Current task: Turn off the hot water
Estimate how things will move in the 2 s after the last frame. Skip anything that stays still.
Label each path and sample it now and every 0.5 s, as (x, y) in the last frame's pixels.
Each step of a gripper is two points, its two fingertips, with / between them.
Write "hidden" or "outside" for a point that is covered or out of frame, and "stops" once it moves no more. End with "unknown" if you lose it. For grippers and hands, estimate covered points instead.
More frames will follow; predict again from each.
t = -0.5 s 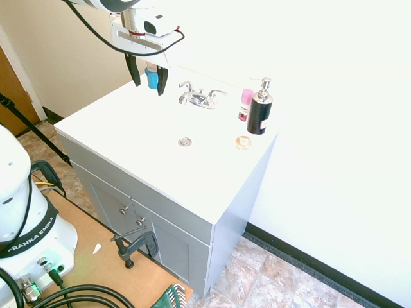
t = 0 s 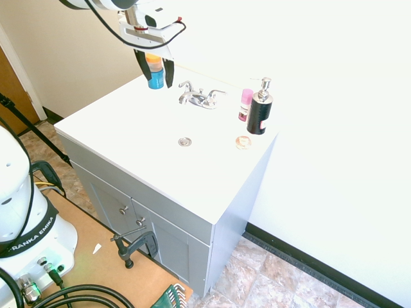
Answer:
robot gripper with black fingers: (150, 80)/(169, 87) (184, 86)/(201, 88) (183, 84)/(200, 87) (174, 79)/(190, 84) (171, 78)/(186, 87)

